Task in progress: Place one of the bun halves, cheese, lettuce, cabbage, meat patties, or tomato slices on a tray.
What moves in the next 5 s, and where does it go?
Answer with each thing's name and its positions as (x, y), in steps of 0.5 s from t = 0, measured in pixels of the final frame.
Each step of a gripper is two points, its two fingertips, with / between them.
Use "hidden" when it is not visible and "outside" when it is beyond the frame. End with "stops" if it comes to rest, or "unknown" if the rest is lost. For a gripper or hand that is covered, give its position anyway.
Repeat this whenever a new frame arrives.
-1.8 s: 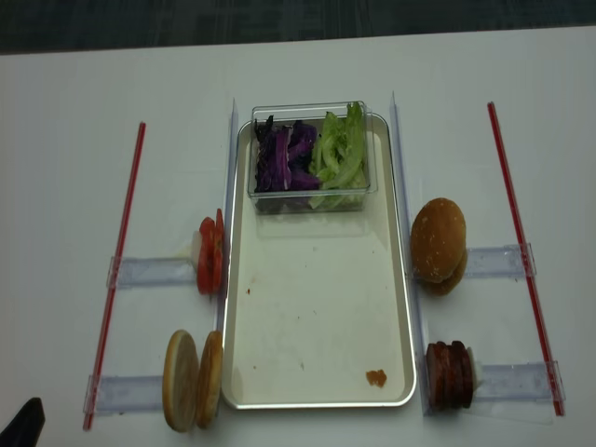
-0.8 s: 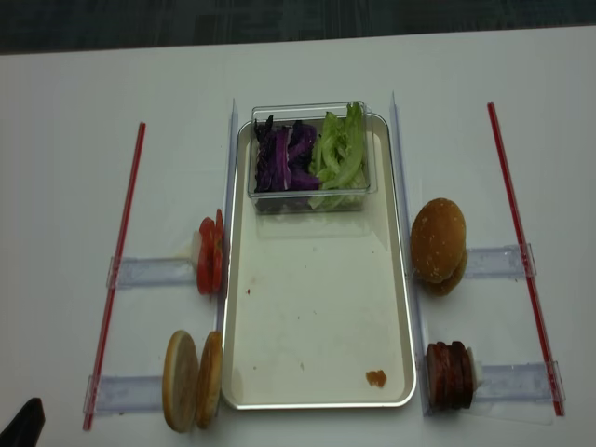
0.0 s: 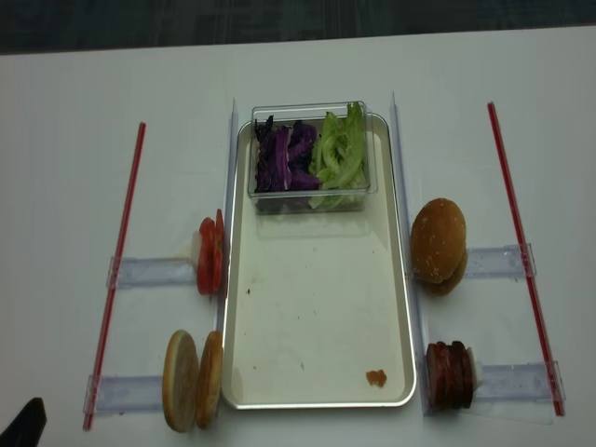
robot's left gripper: outside/(25, 382) outside/(7, 381) outside/(11, 364) outside/(37, 362) (7, 370)/(56, 365) (20, 376)/(67, 372) (33, 379)/(78, 376) (43, 364)/(87, 360) (55, 365)/(98, 357) (90, 365)/(132, 360) (113, 359)/(156, 356)

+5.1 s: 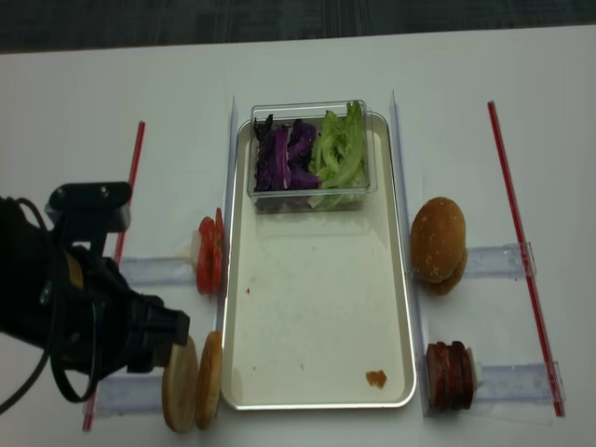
robot's left gripper: (122, 346)/(164, 343) (159, 352)/(202, 353) (197, 353)/(237, 355) (204, 361)/(240, 362) (205, 360)/(239, 362) (200, 354)/(234, 356) (199, 359)/(224, 361) (199, 360)/(216, 361) (199, 360)/(215, 361) (198, 360)/(213, 361) (202, 351)/(216, 352)

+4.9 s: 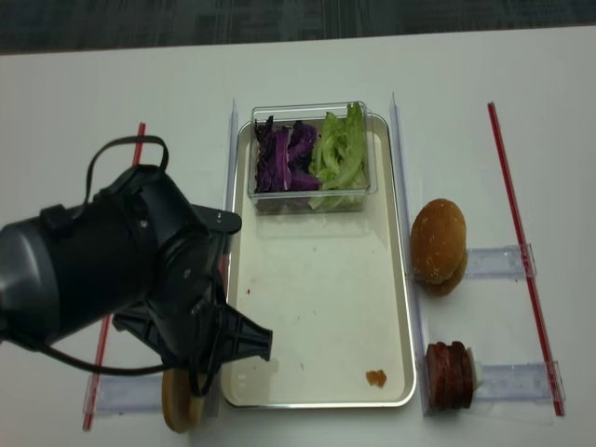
plain bottom bun half: (198, 378) (198, 367) (206, 342) (224, 321) (251, 309) (279, 312) (306, 291) (323, 300) (323, 307) (322, 317) (322, 320)
robot's left gripper: (200, 355)/(215, 356) (199, 344)/(214, 345) (204, 319)/(219, 320) (223, 294)/(239, 295) (239, 284)/(254, 284) (281, 287)/(294, 285) (298, 276)/(308, 271) (319, 286)/(327, 280) (319, 294)/(327, 289) (317, 305)/(325, 300) (315, 307)/(324, 301)

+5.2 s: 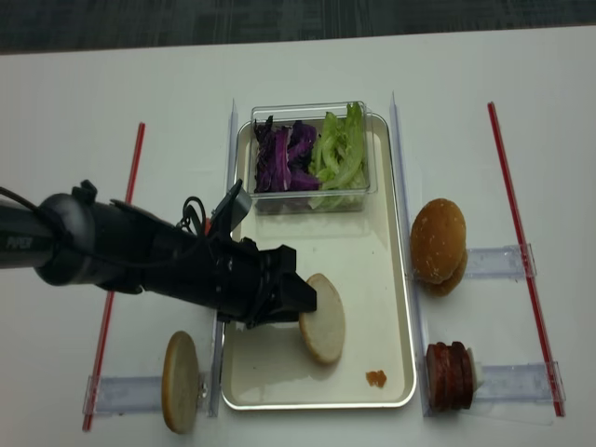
plain bottom bun half: (322, 318) (331, 333) stops
robot's left gripper: (310, 309)/(328, 298) (306, 312)/(332, 297) (305, 314)/(331, 299) (301, 317)/(328, 303) (276, 338)/(307, 328) (259, 331)/(292, 325) (231, 320)/(267, 318) (205, 289)/(242, 289) (177, 277)/(216, 280) (140, 257)/(180, 264) (103, 247)/(143, 249)

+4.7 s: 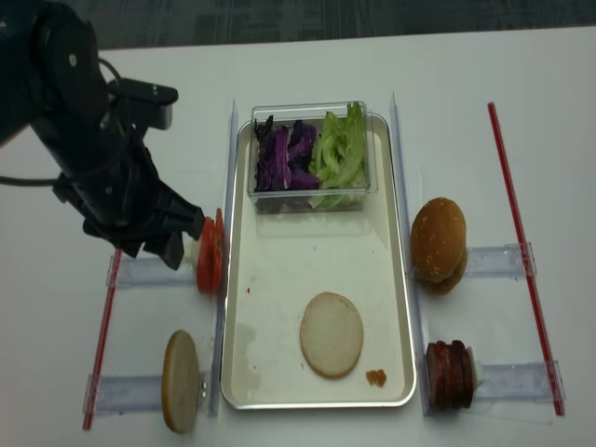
robot's left gripper: (131, 254)/(172, 259) (85, 244)/(125, 245) (49, 252)/(90, 251) (28, 272)/(72, 272) (2, 273)/(50, 273) outside/(39, 338) outside/(33, 363) outside/(33, 386) outside/(25, 390) stops

